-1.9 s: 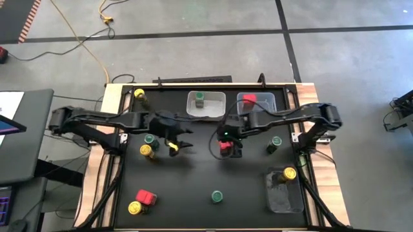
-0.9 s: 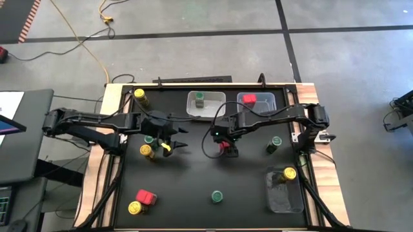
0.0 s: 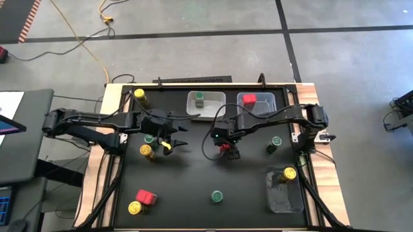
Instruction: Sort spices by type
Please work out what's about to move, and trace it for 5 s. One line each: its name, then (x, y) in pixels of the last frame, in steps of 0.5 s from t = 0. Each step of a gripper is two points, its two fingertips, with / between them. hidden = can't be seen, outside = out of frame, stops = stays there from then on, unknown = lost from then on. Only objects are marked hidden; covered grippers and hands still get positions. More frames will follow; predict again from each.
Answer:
red-lid spice container: (225, 150) (225, 150) (225, 150) (225, 140) (251, 122) (263, 110) (262, 108) stops
robot's left gripper: (189, 131)/(188, 143) (189, 131)/(188, 143) (188, 132)/(187, 144) (188, 132)/(187, 144) (188, 126)/(189, 138) (188, 123)/(189, 134) stops
robot's right gripper: (226, 152)/(225, 138) (227, 151)/(225, 139) (226, 150)/(225, 140) (228, 140)/(228, 130) (256, 119)/(257, 109) (267, 110)/(270, 101) (263, 109)/(265, 100) (263, 106)/(265, 97) stops

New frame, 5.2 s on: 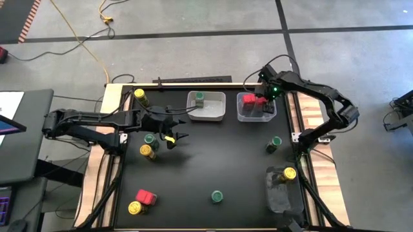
robot's left gripper: (188, 123)/(189, 134) (188, 123)/(189, 134) (188, 123)/(189, 134) (188, 123)/(189, 134) (188, 123)/(189, 134) (188, 123)/(189, 134) (186, 124)/(188, 137) (183, 124)/(188, 136) (162, 123)/(172, 131) (144, 136)/(157, 142) (142, 143)/(154, 150)
robot's right gripper: (262, 106)/(263, 96) (261, 105)/(262, 95) (262, 105)/(263, 94) (263, 102)/(264, 92) (265, 98)/(269, 88) (260, 103)/(266, 95) (243, 125)/(249, 116) (238, 138)/(243, 128) (241, 145)/(245, 134) (242, 148)/(245, 137) (241, 148)/(245, 137)

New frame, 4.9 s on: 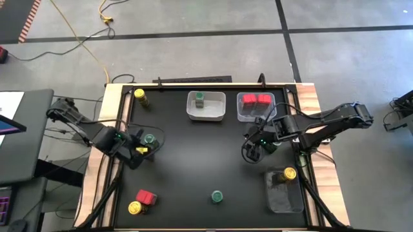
robot's left gripper: (142, 141)/(154, 148) (143, 155)/(156, 161) (141, 157)/(154, 163) (140, 155)/(153, 161) (142, 154)/(152, 159) (143, 156)/(150, 159) (146, 158)/(150, 160) (148, 159)/(150, 160) (147, 161)/(148, 162) (147, 168)/(148, 169) (148, 169)/(151, 170)

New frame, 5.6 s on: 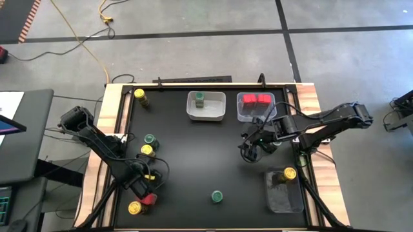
yellow-lid brown spice jar: (149, 153) (149, 153) (149, 153) (149, 153) (150, 153) (154, 156) (166, 160) (191, 144) (220, 130) (221, 125) (221, 124)
robot's left gripper: (145, 169)/(156, 174) (146, 168)/(157, 173) (143, 158)/(155, 162) (144, 155)/(155, 158) (146, 155)/(153, 158) (150, 160)/(156, 162) (163, 162)/(168, 166) (189, 144)/(192, 151) (200, 132)/(203, 139) (199, 132)/(203, 139) (198, 129)/(203, 137)
robot's right gripper: (238, 148)/(241, 137) (238, 148)/(241, 137) (238, 148)/(241, 137) (238, 148)/(241, 137) (238, 148)/(241, 137) (238, 148)/(241, 137) (238, 147)/(240, 135) (252, 142)/(253, 129) (245, 150)/(246, 137) (246, 148)/(249, 136) (240, 145)/(243, 133)

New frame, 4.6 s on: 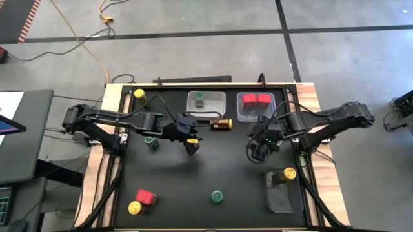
yellow-lid brown spice jar: (221, 124) (221, 124) (221, 124) (221, 124) (221, 124) (221, 125) (221, 126) (220, 129) (219, 131) stops
robot's left gripper: (199, 132)/(203, 139) (197, 127)/(203, 137) (195, 127)/(201, 138) (192, 137)/(197, 148) (184, 133)/(188, 145) (178, 125)/(181, 138) (173, 125)/(176, 138) stops
robot's right gripper: (246, 147)/(248, 135) (239, 144)/(241, 133) (234, 141)/(239, 129) (233, 140)/(239, 126) (226, 141)/(230, 126) (222, 136)/(226, 121) (223, 134)/(226, 120) (222, 136)/(224, 125) (222, 137)/(223, 127) (222, 136)/(222, 129) (223, 138)/(223, 131)

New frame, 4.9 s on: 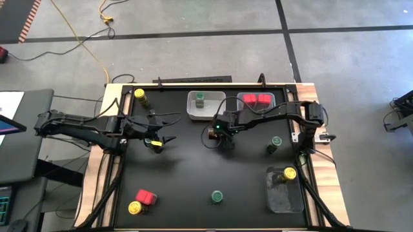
yellow-lid brown spice jar: (220, 133) (222, 137) (236, 137) (244, 137) (245, 137) (244, 139) (244, 140) (244, 140) (241, 139) stops
robot's left gripper: (173, 124)/(176, 137) (173, 124)/(177, 136) (176, 124)/(180, 136) (179, 124)/(186, 137) (198, 130)/(202, 143) (230, 129)/(231, 147) (237, 135)/(237, 153) (238, 130)/(239, 148) (238, 131)/(239, 149) (237, 132)/(239, 148) (238, 135)/(238, 145)
robot's right gripper: (222, 138)/(223, 130) (227, 140)/(226, 131) (252, 141)/(251, 133) (251, 143)/(250, 134) (250, 140)/(249, 131) (251, 143)/(250, 134) (250, 142)/(250, 133) (250, 143)/(249, 133) (246, 144)/(246, 134) stops

